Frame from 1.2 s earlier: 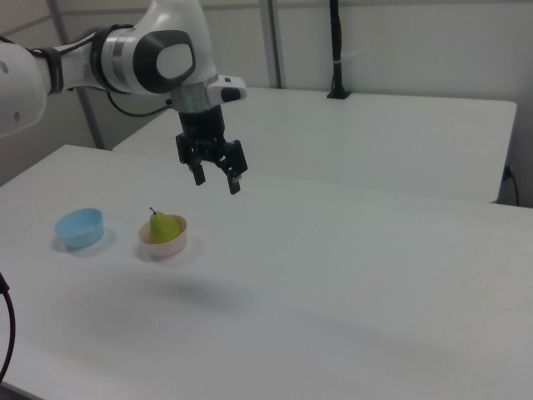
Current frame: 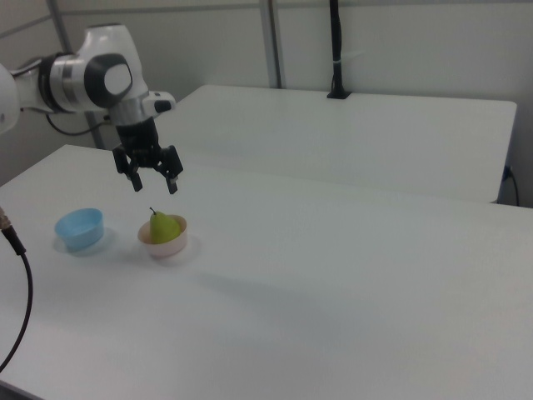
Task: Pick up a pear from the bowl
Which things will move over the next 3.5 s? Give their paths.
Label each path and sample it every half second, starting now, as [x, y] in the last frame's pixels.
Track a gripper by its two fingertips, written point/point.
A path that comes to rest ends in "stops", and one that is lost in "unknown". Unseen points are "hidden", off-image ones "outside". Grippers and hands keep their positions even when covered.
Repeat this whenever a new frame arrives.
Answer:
green pear: [164, 229] [164, 229] [163, 222] [161, 210] [161, 200] [194, 217] [228, 235] [243, 249]
gripper: [173, 193]/[141, 191] [176, 216]/[145, 215] [172, 232]/[147, 232] [174, 232]/[153, 233] [172, 202]/[151, 201] [225, 207]/[201, 205] [249, 240]/[225, 237] [258, 252]/[231, 249]

